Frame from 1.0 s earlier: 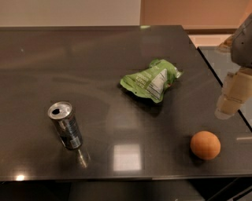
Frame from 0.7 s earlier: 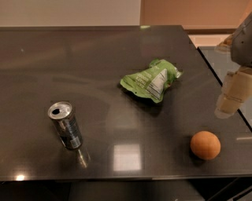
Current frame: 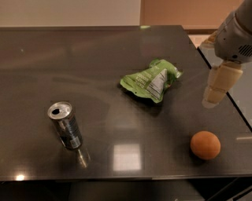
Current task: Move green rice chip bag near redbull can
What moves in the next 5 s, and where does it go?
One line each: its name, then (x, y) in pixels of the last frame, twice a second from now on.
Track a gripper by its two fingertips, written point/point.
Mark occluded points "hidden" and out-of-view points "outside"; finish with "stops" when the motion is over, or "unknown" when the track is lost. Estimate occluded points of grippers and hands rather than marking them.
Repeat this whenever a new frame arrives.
green rice chip bag: (152, 81) (152, 81) (152, 81) (152, 81) (152, 81) (152, 81) (152, 82) (150, 84) (148, 85) (143, 89) (134, 95)
robot gripper: (208, 105)/(202, 46) (195, 97)/(190, 43) (184, 91)/(180, 43) (176, 88)/(171, 44) (170, 88)/(164, 46) (165, 88)/(158, 51) (161, 89)/(154, 59) (158, 85)/(153, 65) (156, 82)/(152, 71) (151, 84)/(148, 73) (144, 90)/(139, 77)

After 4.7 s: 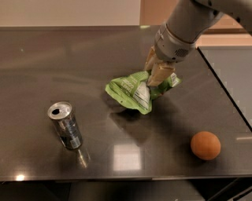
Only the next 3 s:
green rice chip bag: (141, 90) (130, 97) (120, 104) (113, 111) (110, 116) (110, 115) (112, 119)
robot gripper: (150, 85)/(146, 73) (140, 92)/(136, 79) (131, 98)/(126, 85) (125, 105)/(120, 91) (122, 110)/(117, 96) (122, 111)/(114, 90) (128, 121)/(110, 77)

